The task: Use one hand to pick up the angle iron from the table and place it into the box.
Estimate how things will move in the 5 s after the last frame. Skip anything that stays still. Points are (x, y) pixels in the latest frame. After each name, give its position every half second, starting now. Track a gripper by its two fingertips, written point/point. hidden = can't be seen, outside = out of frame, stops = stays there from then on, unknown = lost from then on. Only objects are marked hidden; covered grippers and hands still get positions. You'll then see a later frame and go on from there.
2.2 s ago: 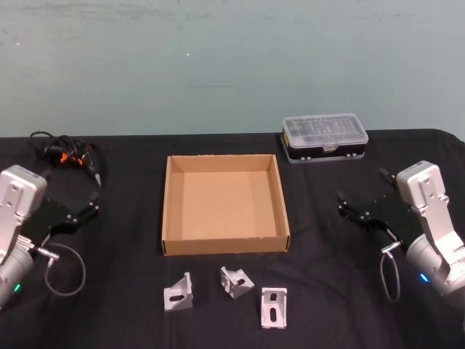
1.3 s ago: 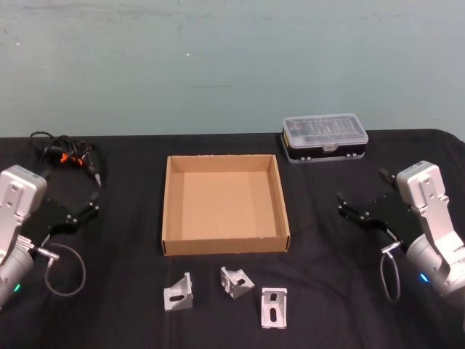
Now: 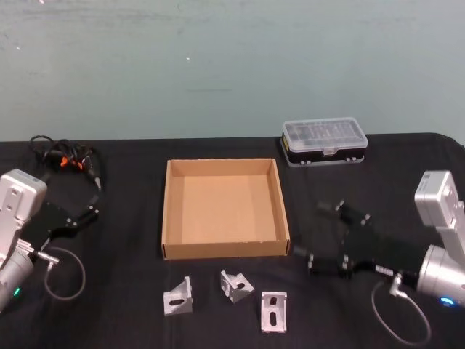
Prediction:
silver angle bracket: (274, 308) (274, 308) (274, 308) (274, 308) (274, 308) (274, 308) (272, 297) (268, 279) (264, 261) (260, 193) (239, 169)
robot's right gripper: (298, 245)/(321, 204) (282, 307)/(293, 259) (267, 314)/(280, 270) (266, 318)/(279, 273) (264, 322)/(277, 277) (265, 315)/(274, 282) (270, 303)/(273, 292) (272, 300)/(273, 295) (264, 258)/(266, 253) (266, 178)/(269, 174) (242, 156)/(244, 153)

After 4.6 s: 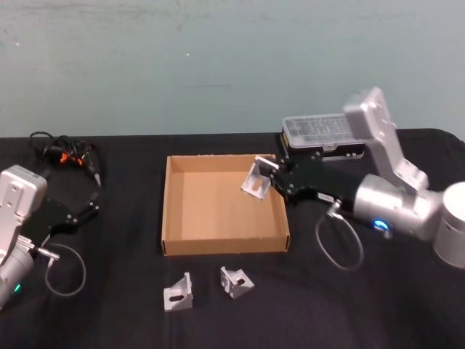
silver angle bracket: (259, 177) (235, 167) (229, 183) (225, 198) stops
robot's right gripper: (263, 167)/(266, 164) (237, 158)/(239, 154) (230, 181)/(233, 178) (224, 185)/(227, 182) (220, 188)/(229, 178) (214, 196)/(233, 172) (215, 191)/(237, 159) (228, 228)/(245, 189) (232, 292)/(234, 243) (224, 303)/(227, 256) (222, 299)/(228, 254)

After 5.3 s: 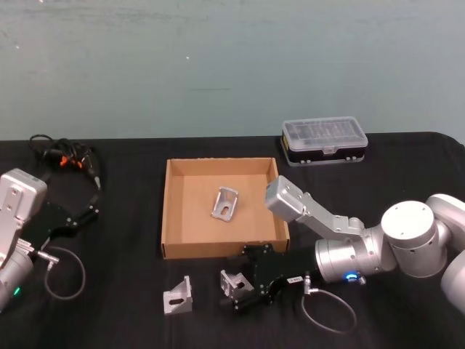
silver angle bracket: (236, 284) (236, 284) (236, 283) (234, 279) (232, 267) (236, 243) (245, 210) (254, 202) (253, 203) (262, 219) (269, 228)
robot's right gripper: (224, 300)/(231, 257) (224, 300)/(231, 257) (225, 291)/(229, 265) (225, 286)/(228, 268) (228, 271)/(229, 265) (230, 242)/(232, 236) (242, 203)/(244, 198) (251, 196)/(254, 192) (247, 199)/(249, 195) (243, 203)/(251, 192) (238, 210)/(255, 185)

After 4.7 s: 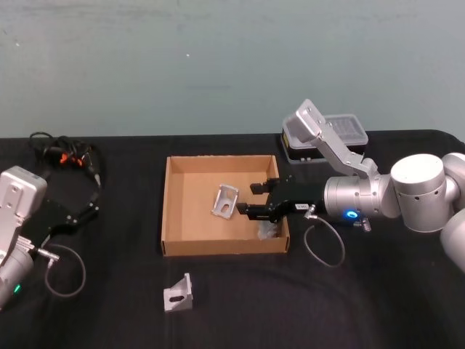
silver angle bracket: (179, 294) (179, 294) (179, 294) (179, 294) (179, 294) (179, 294) (179, 294) (178, 295) (178, 297) (175, 282) (177, 256)
robot's right gripper: (241, 205)/(252, 189) (237, 212)/(257, 183) (222, 214)/(240, 180) (182, 260)/(192, 216) (175, 306)/(180, 260) (179, 317)/(183, 272) (179, 317)/(183, 273) (179, 312)/(182, 276) (179, 304)/(182, 283) (177, 295)/(179, 273) (187, 234)/(191, 215)

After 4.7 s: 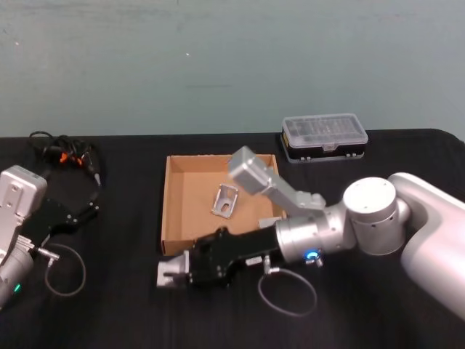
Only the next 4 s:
silver angle bracket: (174, 271) (180, 246) (186, 221) (193, 196) (225, 225) stops
robot's right gripper: (177, 279)/(180, 257) (194, 212)/(200, 194) (194, 192)/(202, 176) (193, 196)/(201, 181) (190, 200)/(203, 176) (189, 204)/(206, 173) (195, 196)/(213, 163) (235, 209)/(258, 175) (246, 225)/(271, 193)

